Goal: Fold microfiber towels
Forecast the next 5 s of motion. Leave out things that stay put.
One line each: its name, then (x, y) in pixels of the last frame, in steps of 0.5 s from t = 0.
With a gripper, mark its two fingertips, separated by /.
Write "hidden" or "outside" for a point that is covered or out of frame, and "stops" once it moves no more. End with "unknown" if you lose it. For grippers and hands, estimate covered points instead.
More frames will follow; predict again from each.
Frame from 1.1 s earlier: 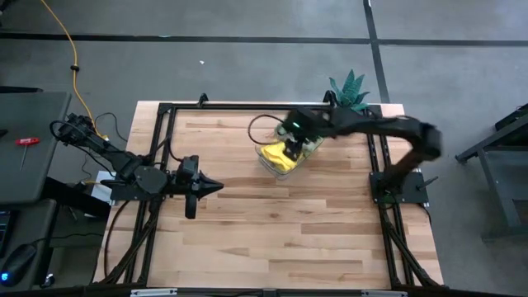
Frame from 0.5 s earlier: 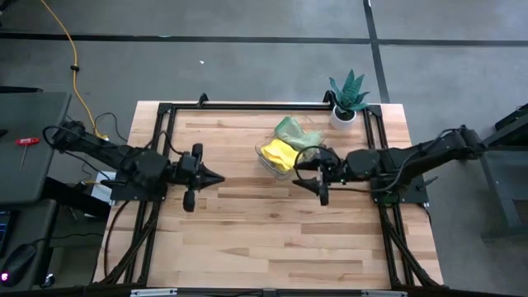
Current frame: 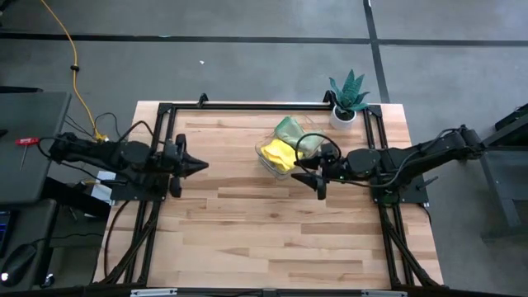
robot's left gripper: (211, 165)/(211, 165) (201, 174)/(201, 174) (208, 179)/(208, 179) (209, 174)/(209, 174) stops
robot's right gripper: (291, 175)/(294, 164) (293, 175)/(293, 175) (296, 185)/(296, 185) (300, 177)/(300, 177) (323, 174)/(323, 174) (331, 173)/(331, 173) stops

